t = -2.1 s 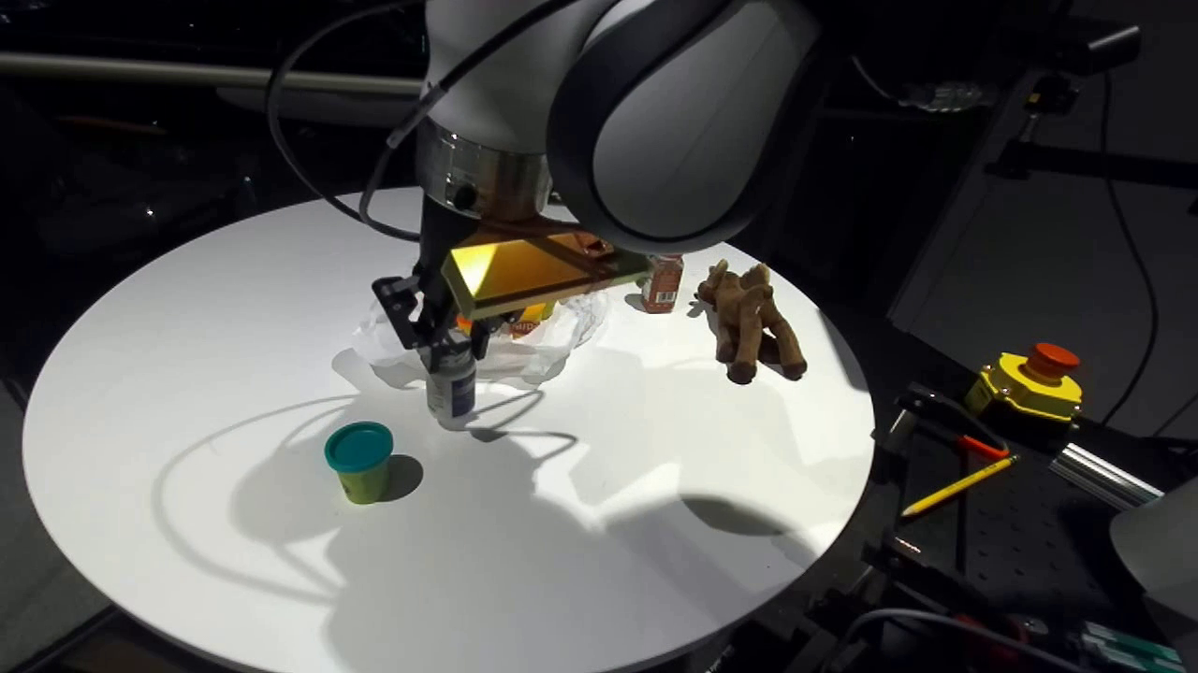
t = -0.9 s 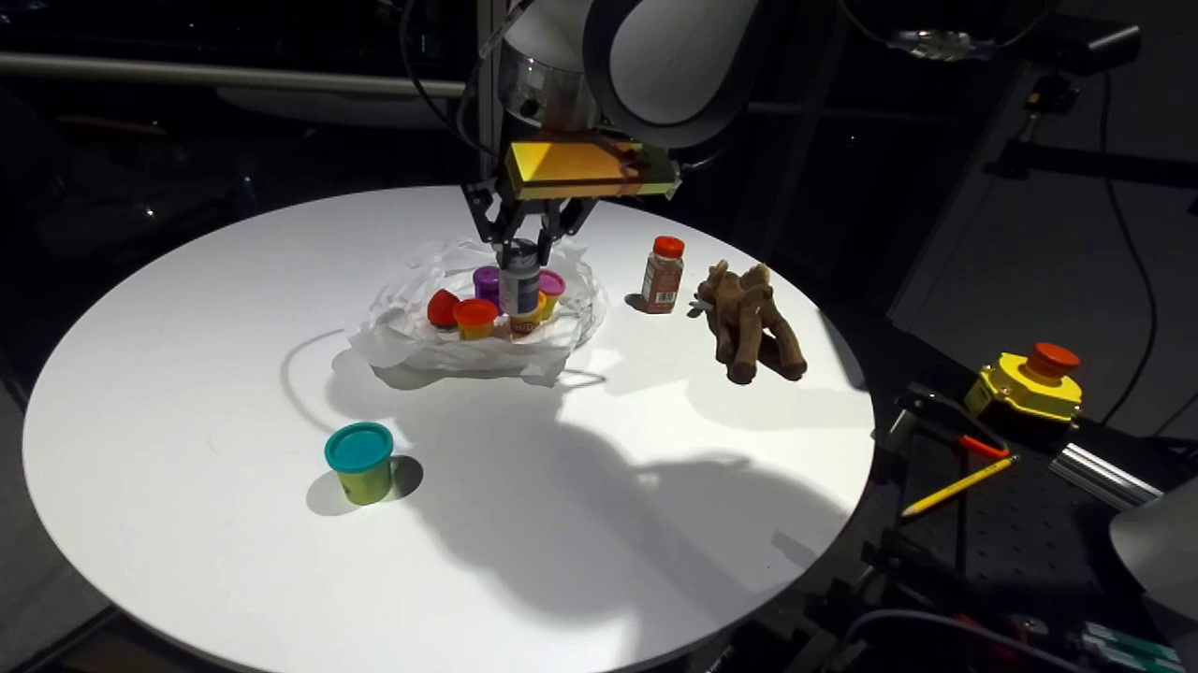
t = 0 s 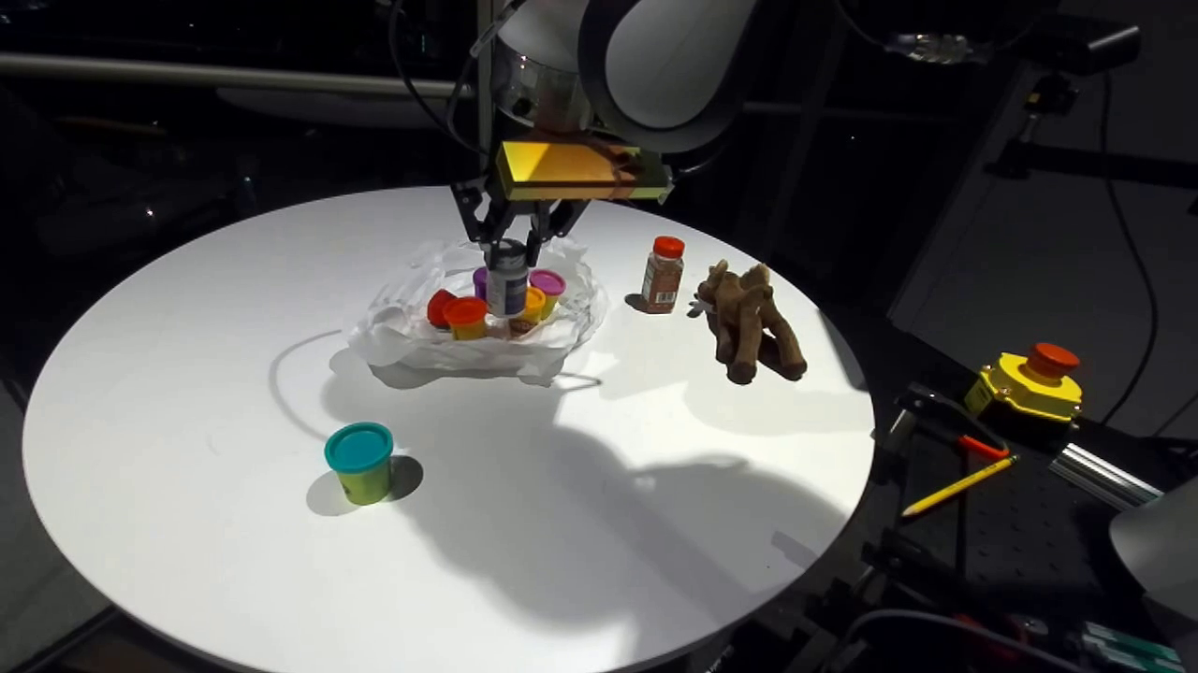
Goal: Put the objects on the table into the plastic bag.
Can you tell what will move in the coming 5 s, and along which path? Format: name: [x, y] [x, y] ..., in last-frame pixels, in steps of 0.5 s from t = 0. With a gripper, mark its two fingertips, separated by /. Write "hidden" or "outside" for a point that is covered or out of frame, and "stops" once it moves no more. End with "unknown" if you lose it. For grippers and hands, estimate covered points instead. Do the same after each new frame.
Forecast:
white pill bottle with purple label: [505, 279] [497, 291] [507, 312] [510, 322] [509, 323] hidden hidden hidden [509, 323] stops
play-doh tub with teal lid: [359, 462] [359, 462] [359, 462] [359, 462] [359, 462] [359, 462] [361, 447] [367, 393] [374, 338] [448, 247] [499, 214]
gripper: [525, 260]/[491, 264] [517, 271]/[481, 276] [534, 304]/[501, 308] [527, 282]/[469, 288] [496, 288]/[398, 311] [454, 396]/[348, 447] [414, 421]/[318, 475] [391, 439]/[335, 473] [388, 356]/[342, 375] [466, 208]/[430, 214] [531, 213]/[500, 215]

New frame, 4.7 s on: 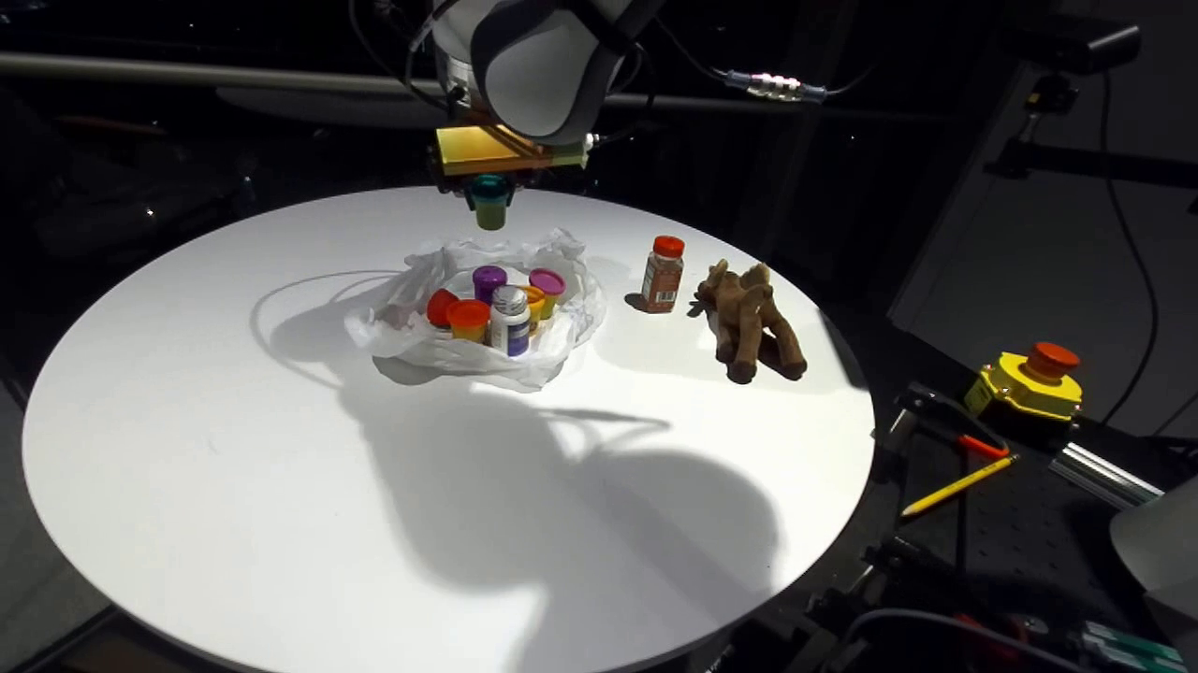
play-doh tub with teal lid: [489, 202] [508, 224] [516, 246] [518, 266] stops
gripper: [505, 202]/[472, 206] [533, 224]/[504, 225] [528, 260]/[499, 259] [540, 267]/[488, 266] [570, 192]/[508, 198] [650, 166]/[586, 185] [677, 174]/[615, 193] [672, 177]/[610, 195] [684, 186]/[623, 199] [709, 201]/[650, 214] [715, 232]/[658, 244]

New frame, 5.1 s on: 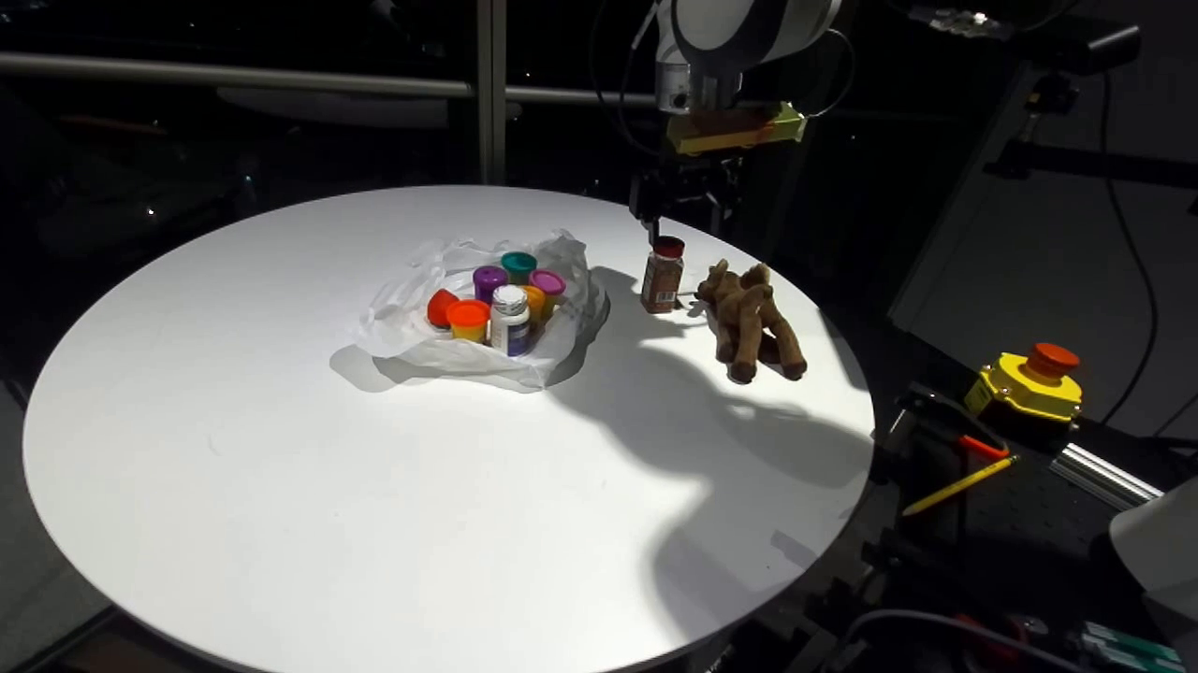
spice jar with red cap: [663, 275] [663, 275] [662, 271] [653, 236] [563, 153] [512, 168] [480, 217] [455, 258] stops
gripper: [714, 234]/[657, 245] [701, 248]/[645, 257] [681, 261]/[650, 265] [670, 224]/[640, 227] [587, 113]/[552, 113] [509, 175]/[474, 177] [483, 217]/[448, 220] [474, 247]/[439, 251] [481, 232]/[427, 238] [548, 119]/[482, 127] [646, 149]/[584, 161]

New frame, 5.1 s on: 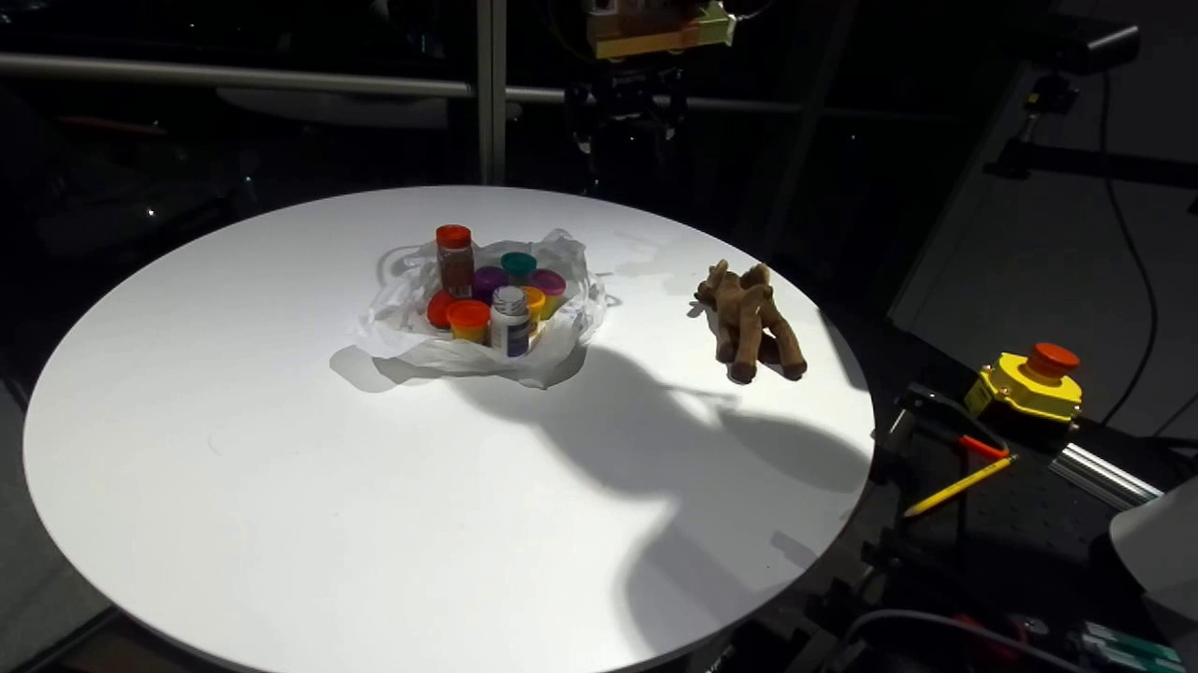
spice jar with red cap: [455, 265] [455, 265] [455, 265] [455, 265] [455, 265] [455, 265] [455, 265] [455, 265] [448, 265] [419, 273] [391, 286]
brown plush moose: [749, 320] [749, 320] [752, 323] [753, 325] [748, 305] [701, 214] [609, 147] [521, 189] [494, 248] [476, 263] [468, 265]
gripper: [659, 156]/[597, 168] [735, 229]/[677, 241] [812, 319]/[755, 337] [793, 301]/[739, 313] [767, 320]/[744, 325] [731, 206]/[722, 206] [598, 105]/[588, 102] [533, 175]/[523, 174] [507, 234]/[497, 233] [475, 251]/[463, 250] [503, 235]/[453, 233]

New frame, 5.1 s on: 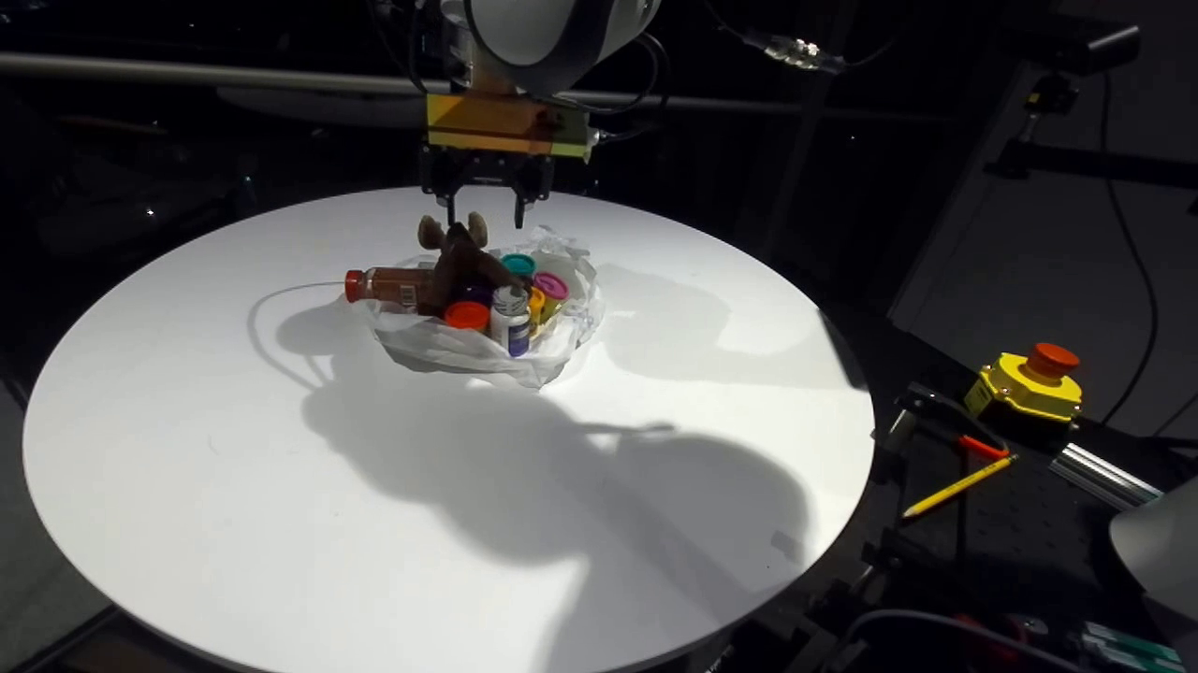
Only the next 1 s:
gripper: [515, 223]/[455, 221] [551, 173]/[478, 181] [645, 37]/[568, 76]

